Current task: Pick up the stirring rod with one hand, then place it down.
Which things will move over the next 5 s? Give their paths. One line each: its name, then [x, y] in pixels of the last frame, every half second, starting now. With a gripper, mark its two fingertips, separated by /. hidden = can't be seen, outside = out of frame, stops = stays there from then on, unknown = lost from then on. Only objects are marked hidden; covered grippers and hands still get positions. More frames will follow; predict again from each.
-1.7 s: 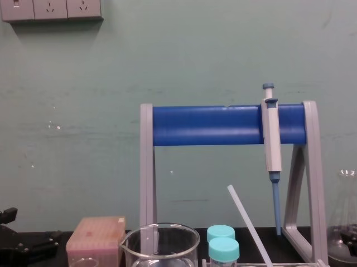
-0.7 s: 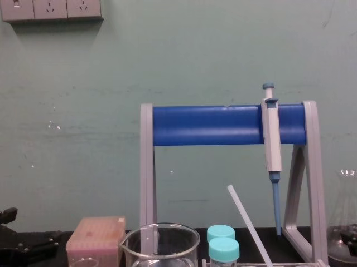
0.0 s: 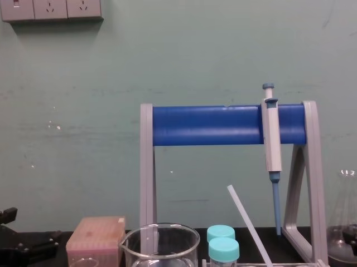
white stirring rod: [270, 265] [270, 265] [270, 265] [270, 265] [270, 265] [270, 265] [270, 265] [270, 265] [272, 257] [277, 236] [301, 141]
right black gripper: [344, 237]/[356, 219] [342, 244]/[356, 224] [328, 247]/[347, 225] [269, 236]/[300, 213] [230, 225]/[263, 209] [218, 224]/[252, 210] [217, 225]/[246, 213] [225, 222]/[240, 215] [236, 210]/[241, 207] [247, 184]/[252, 181] [282, 90]/[289, 87]

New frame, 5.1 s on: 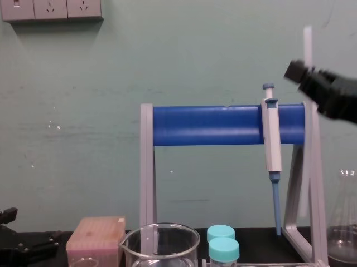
white stirring rod: [307, 122] [324, 98] [322, 105] [319, 111] [315, 115] [314, 118] [313, 119] [312, 121] [311, 123] [309, 125] [303, 145]
right black gripper: [289, 71]/[296, 68] [305, 50]/[313, 46] [303, 55]/[310, 51] [300, 60]/[307, 56] [295, 65]/[303, 61] [293, 68]/[301, 64] [293, 69]/[300, 65] [291, 71]/[299, 67] [290, 72]/[297, 69] [288, 75]/[296, 71] [281, 95]/[288, 91]

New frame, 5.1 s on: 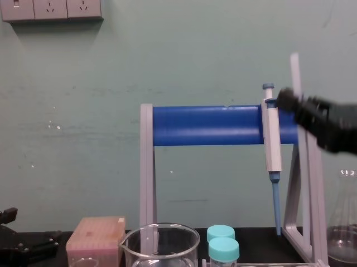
white stirring rod: [302, 150] [291, 200] [283, 222] [276, 243] [272, 258] [274, 260] [269, 264] stops
right black gripper: [279, 100]/[287, 96] [266, 148]/[273, 144] [257, 170]/[264, 166] [248, 191]/[254, 188] [242, 206]/[248, 203] [240, 211]/[246, 208] [233, 214]/[246, 205] [227, 218]/[251, 201] [277, 219]/[306, 199] outside outside

